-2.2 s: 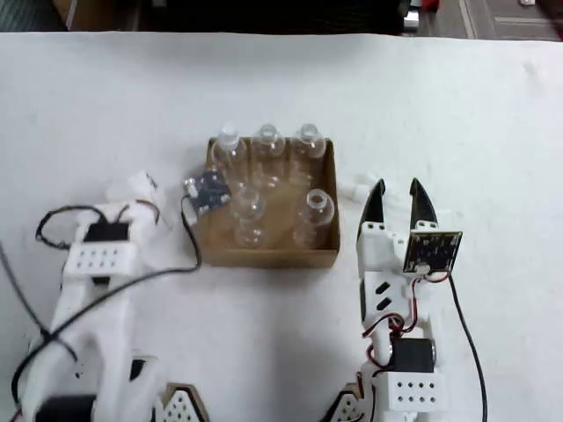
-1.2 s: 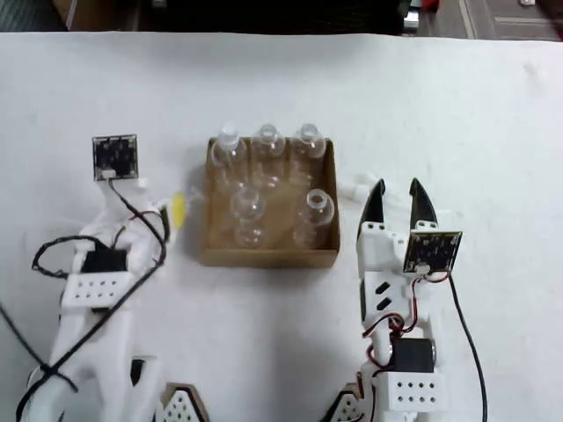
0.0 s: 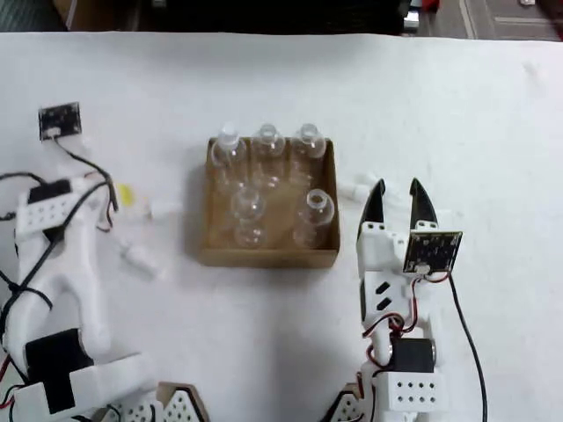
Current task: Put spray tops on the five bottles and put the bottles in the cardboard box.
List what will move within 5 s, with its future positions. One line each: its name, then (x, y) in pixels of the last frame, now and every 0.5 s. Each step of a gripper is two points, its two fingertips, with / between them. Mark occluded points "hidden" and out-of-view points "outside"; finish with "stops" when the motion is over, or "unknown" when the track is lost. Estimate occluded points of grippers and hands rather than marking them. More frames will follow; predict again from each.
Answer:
white spray top with tube: (157, 208) (157, 208) hidden hidden hidden hidden hidden (143, 132) (208, 137) (236, 58) (250, 45)
left gripper: (91, 197)/(128, 189) (143, 193)/(168, 217) (156, 190)/(172, 220) (160, 199)/(169, 215) (158, 200)/(166, 215) (148, 183)/(157, 195) (150, 169)/(162, 180) (135, 126)/(156, 130) (182, 98)/(215, 89) (228, 37)/(255, 43) (243, 26)/(268, 31)

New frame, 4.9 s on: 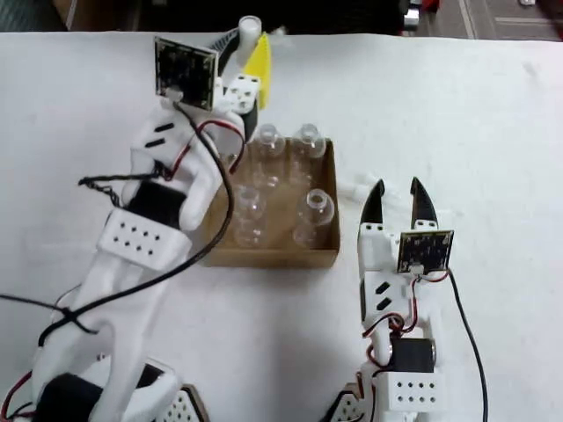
white spray top with tube: (247, 46) (259, 41) (261, 42) (267, 55) (270, 73) (271, 89) (271, 106) (273, 124) (271, 128) stops
left gripper: (240, 26)/(266, 32) (253, 23)/(279, 27) (255, 23)/(281, 28) (261, 38)/(285, 43) (264, 57)/(287, 62) (265, 73)/(286, 78) (266, 86)/(289, 92) (267, 96)/(297, 105) (265, 76)/(297, 84) (143, 86)/(187, 98) (110, 178)/(149, 188)

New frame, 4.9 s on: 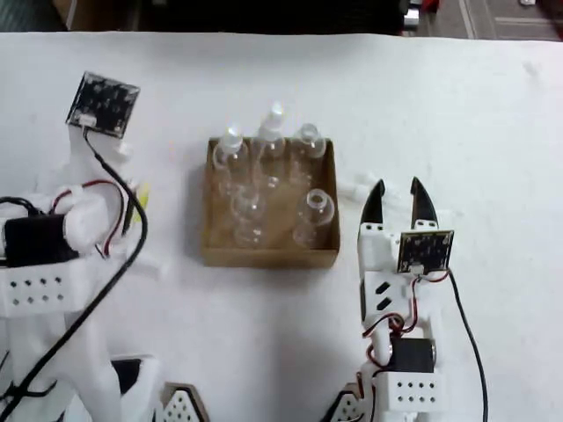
left gripper: (107, 174)/(146, 185) (120, 196)/(159, 201) (128, 210)/(166, 212) (127, 210)/(165, 211) (120, 207)/(156, 211) (105, 204)/(138, 216) (97, 206)/(124, 225) (115, 225)/(131, 253) (134, 244)/(137, 280) (138, 246)/(141, 282) (143, 248)/(146, 284)
right gripper: (383, 178)/(414, 177) (376, 179)/(408, 176) (376, 185)/(408, 180) (392, 201)/(423, 198) (404, 212)/(435, 214) stops

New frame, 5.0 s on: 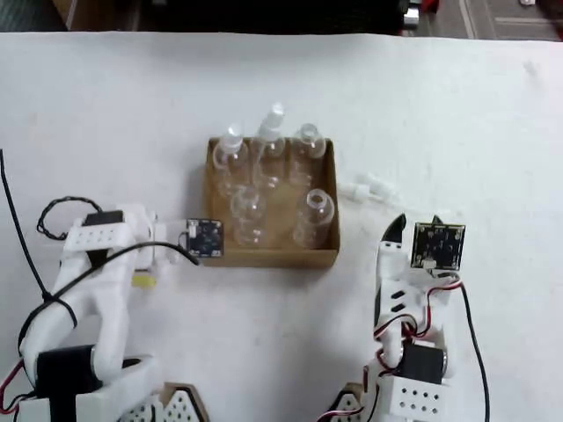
white spray top with tube: hidden hidden hidden (186, 229) (190, 239) stops
left gripper: (143, 248)/(146, 284) (142, 247)/(145, 272) (140, 243)/(144, 258) (134, 223)/(146, 239) (128, 201)/(152, 223) (145, 210)/(179, 221) (147, 210)/(185, 213) (166, 220)/(205, 219) (152, 221)/(190, 218) (143, 217)/(181, 214) (161, 212)/(198, 212)

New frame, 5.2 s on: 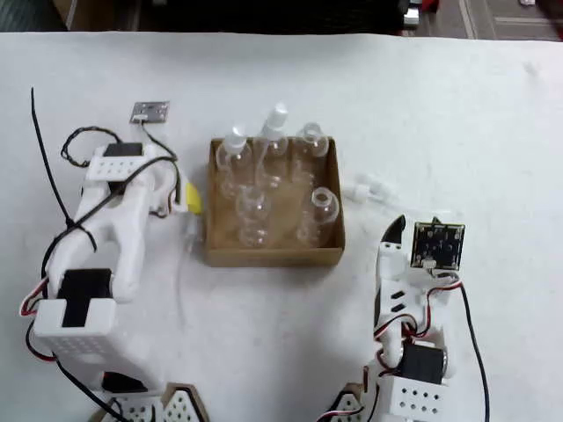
white spray top with tube: (191, 239) (194, 239) (182, 235) (169, 230) hidden hidden hidden hidden (187, 141) (197, 136) (213, 129)
cardboard box: (274, 202) (286, 202) stops
clear plastic bottle: (253, 216) (265, 217) stops
clear plastic bottle: (318, 217) (330, 215) stops
left gripper: (163, 214)/(200, 214) (180, 219)/(214, 222) (166, 214)/(198, 222) (151, 209)/(181, 222) (157, 207)/(180, 218) (163, 205)/(180, 214) (164, 191)/(178, 200) (169, 177)/(186, 186) (177, 139)/(199, 146) (188, 110)/(212, 116) (202, 100)/(226, 104)

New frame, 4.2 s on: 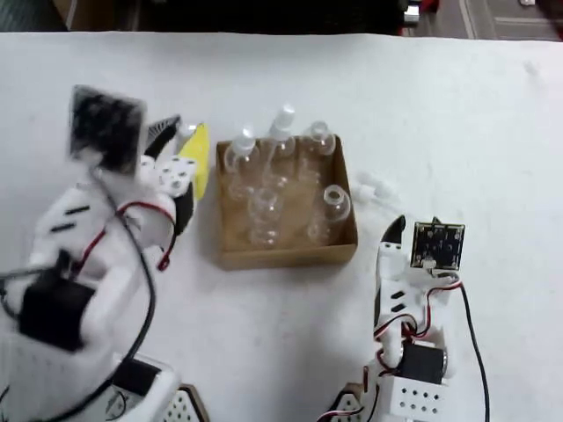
white spray top with tube: (187, 141) (204, 133) (220, 126) (236, 119) (245, 121) (249, 138) (252, 154) (258, 168) (261, 179) (263, 186) (263, 189)
left gripper: (179, 116)/(204, 122) (194, 106)/(218, 111) (208, 96)/(231, 100) (223, 86)/(245, 89) (234, 89)/(255, 91) (240, 110)/(260, 112) (246, 131)/(265, 134) (253, 144)/(271, 148) (257, 154)/(277, 159) (259, 161)/(281, 168) (235, 149)/(271, 157)

